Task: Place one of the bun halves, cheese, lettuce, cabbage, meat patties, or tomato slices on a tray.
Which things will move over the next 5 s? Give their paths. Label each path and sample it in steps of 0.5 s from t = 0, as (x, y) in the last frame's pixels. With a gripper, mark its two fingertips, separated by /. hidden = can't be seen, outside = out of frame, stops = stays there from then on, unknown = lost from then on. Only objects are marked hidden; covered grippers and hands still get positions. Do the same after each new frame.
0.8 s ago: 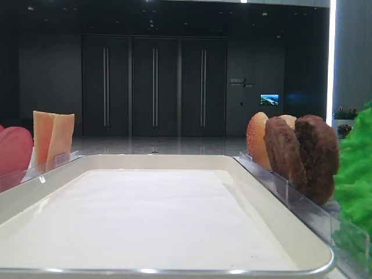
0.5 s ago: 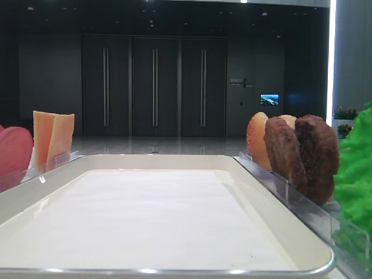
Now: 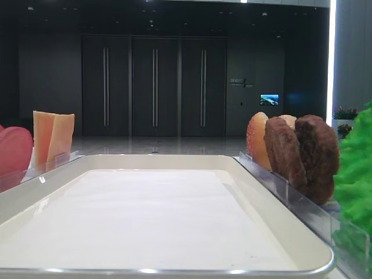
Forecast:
toasted bun half with pale center: hidden hidden hidden hidden hidden hidden (0, 115) (66, 136) (145, 161) (173, 173) (145, 202)
robot's left gripper: outside outside outside outside outside outside outside (57, 72)/(72, 69) (164, 143)/(176, 138) (163, 160)/(175, 155) (58, 148)/(112, 139)

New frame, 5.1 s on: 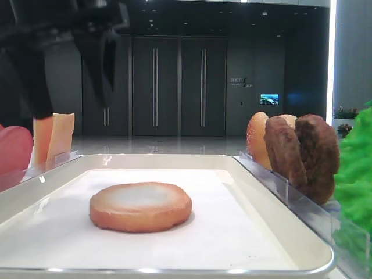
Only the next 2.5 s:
robot's left gripper: (50, 122)/(104, 115) outside/(35, 62) outside outside stops

